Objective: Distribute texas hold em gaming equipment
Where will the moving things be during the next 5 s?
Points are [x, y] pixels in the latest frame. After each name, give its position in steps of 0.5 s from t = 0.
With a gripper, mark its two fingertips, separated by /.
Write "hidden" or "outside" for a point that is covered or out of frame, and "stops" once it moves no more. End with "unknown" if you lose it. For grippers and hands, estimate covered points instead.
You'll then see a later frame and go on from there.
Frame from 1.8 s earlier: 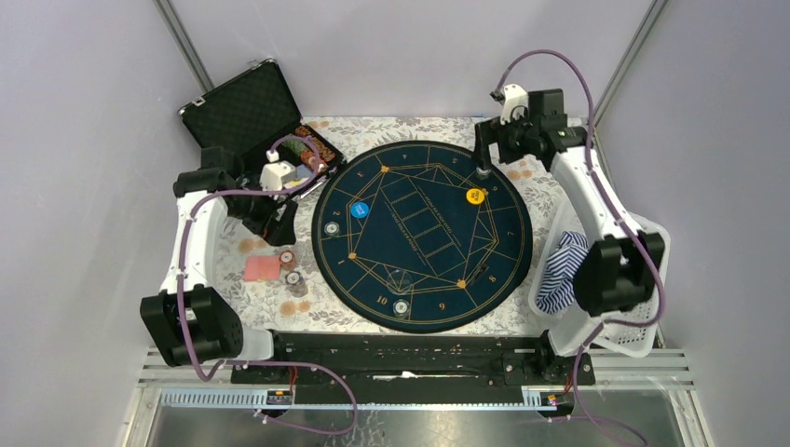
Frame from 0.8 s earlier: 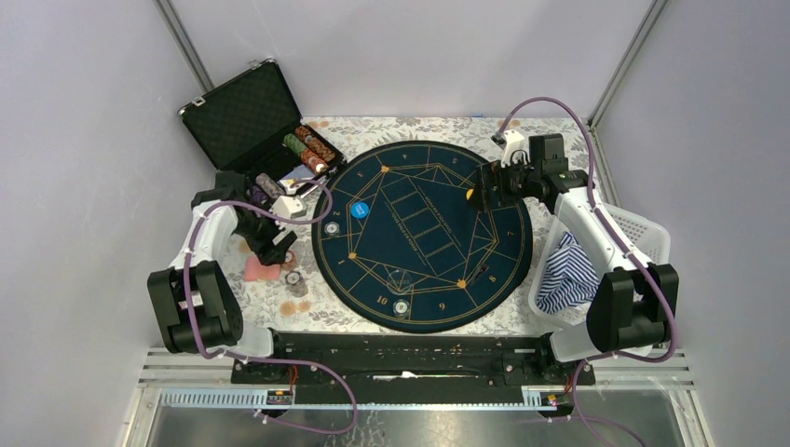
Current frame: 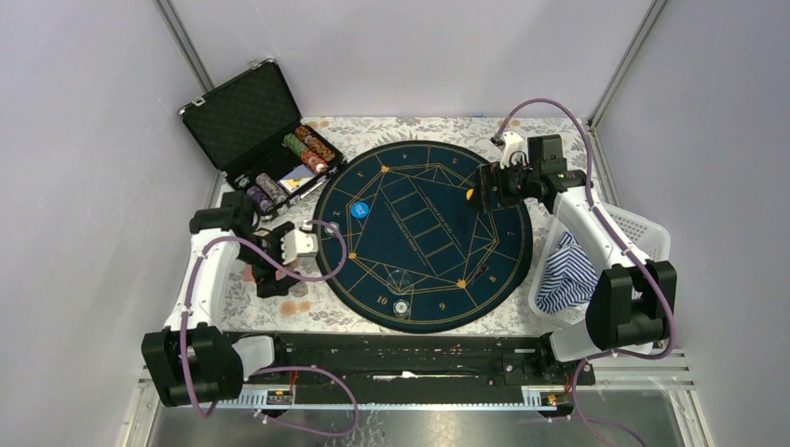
purple poker chip stack: [294, 280] hidden hidden hidden hidden hidden hidden hidden hidden hidden [390, 219]
purple poker chip stack: [296, 285] hidden hidden hidden hidden hidden hidden hidden hidden hidden [390, 223]
purple poker chip stack: [299, 289] [299, 289] hidden hidden hidden hidden hidden hidden hidden hidden [390, 230]
robot's left gripper: [285, 260]/[288, 294] [295, 262]/[294, 295] [299, 276]/[296, 306] [301, 281]/[299, 304] [299, 284]/[298, 298] [315, 249]/[316, 263] [368, 216]/[373, 227] [389, 223]/[395, 233] [388, 227]/[395, 238] [387, 209]/[402, 234] [365, 179]/[387, 200]

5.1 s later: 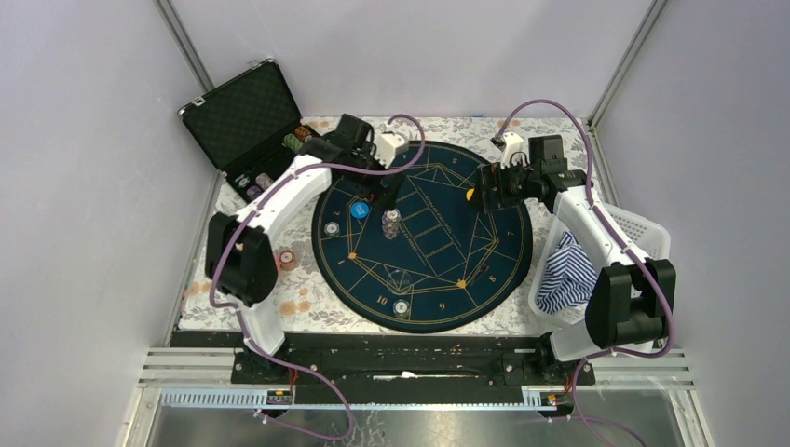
robot's left gripper: [373, 187]/[394, 208] [382, 205]/[401, 224] [388, 212]/[400, 225] [389, 212]/[399, 222] [389, 212]/[397, 221] [382, 204]/[390, 215] [366, 240]/[370, 253] [370, 298]/[368, 313] [388, 298]/[385, 313] [385, 299]/[382, 314] [386, 293]/[383, 319]

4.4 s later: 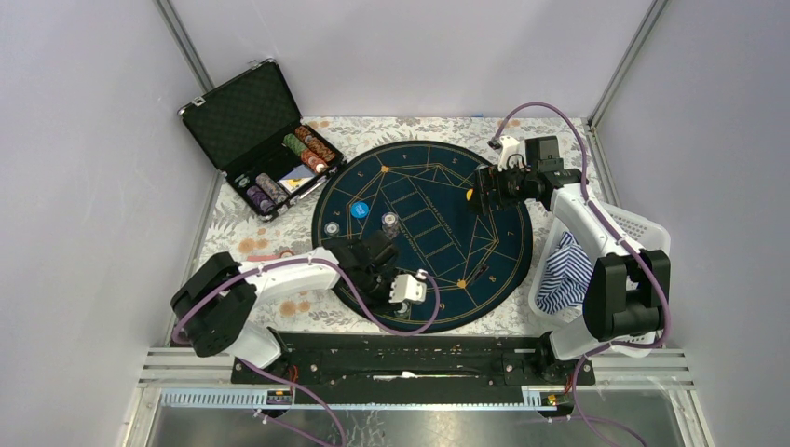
purple poker chip stack: [390, 223] [390, 223] [390, 223] hidden hidden hidden hidden [332, 210] stops
robot's left gripper: [385, 299]/[383, 314] [386, 295]/[382, 318] [387, 233]/[393, 264] [380, 209]/[396, 233] [385, 213]/[400, 232] [384, 217]/[392, 226] [332, 192]/[342, 199] [329, 198]/[339, 205] [328, 207]/[338, 214] [325, 208]/[339, 218] [312, 180]/[337, 197]

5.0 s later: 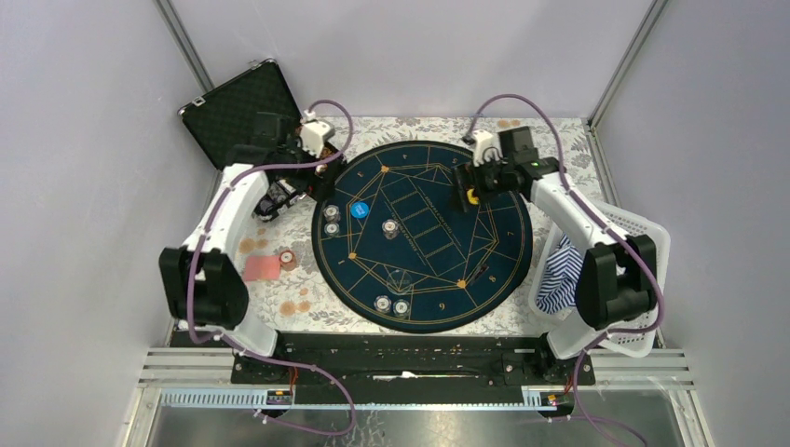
purple poker chip stack: [390, 230] [390, 230] [390, 230] [390, 230] [445, 201] [492, 177] [492, 180] [492, 182] [492, 182] hidden hidden
robot's left gripper: [309, 178]/[335, 194] [285, 189]/[315, 193] [287, 187]/[316, 190] [287, 187]/[316, 190] [289, 187]/[317, 190] [290, 187]/[317, 190] [290, 189]/[318, 192] [289, 189]/[317, 192] [281, 200]/[310, 208] [268, 243]/[290, 263] [276, 243]/[290, 266]
robot's right gripper: [448, 207]/[471, 195] [391, 222]/[411, 203] [380, 233]/[399, 213] [384, 234]/[396, 221] [407, 220]/[417, 211] [486, 177]/[499, 172] [486, 184]/[498, 179] [482, 183]/[499, 176] [478, 167]/[505, 156] [467, 208]/[491, 200] [464, 210]/[485, 202]

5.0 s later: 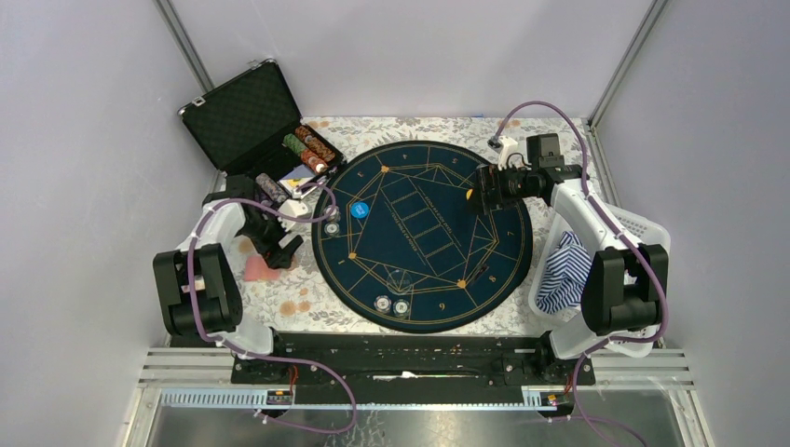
red poker chip stack: [289, 263] hidden hidden hidden hidden hidden hidden hidden hidden [402, 232] [402, 232]
robot's left gripper: [277, 243]/[290, 266] [285, 253]/[293, 272] [289, 258]/[293, 269] [298, 248]/[302, 260] [335, 214]/[341, 226] [390, 218]/[396, 229] [399, 224]/[409, 241] [399, 216]/[409, 234] [398, 216]/[409, 236] [401, 223]/[407, 234] [389, 218]/[395, 228]

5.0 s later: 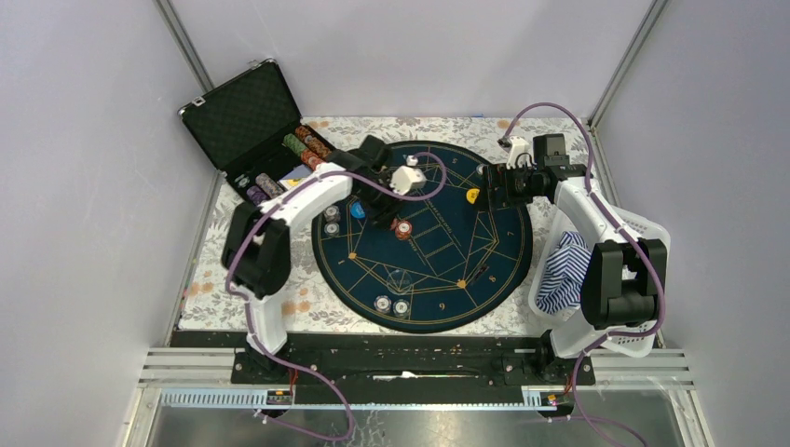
red poker chip stack: [394, 222] [359, 260] hidden hidden hidden hidden [365, 290] stops
robot's left gripper: [384, 218]/[390, 228] [352, 256]/[355, 268] [356, 280]/[356, 292] [364, 286]/[363, 299] [367, 267]/[367, 300] [354, 201]/[374, 226] [366, 191]/[388, 211] [391, 216]/[408, 240] [396, 217]/[409, 235] [401, 223]/[409, 236] [396, 219]/[403, 229]
robot's right gripper: [474, 207]/[498, 202] [474, 204]/[498, 198] [477, 204]/[501, 199] [478, 205]/[502, 200] [477, 205]/[502, 200] [486, 194]/[514, 187] [487, 190]/[516, 184] [483, 198]/[510, 192] stops

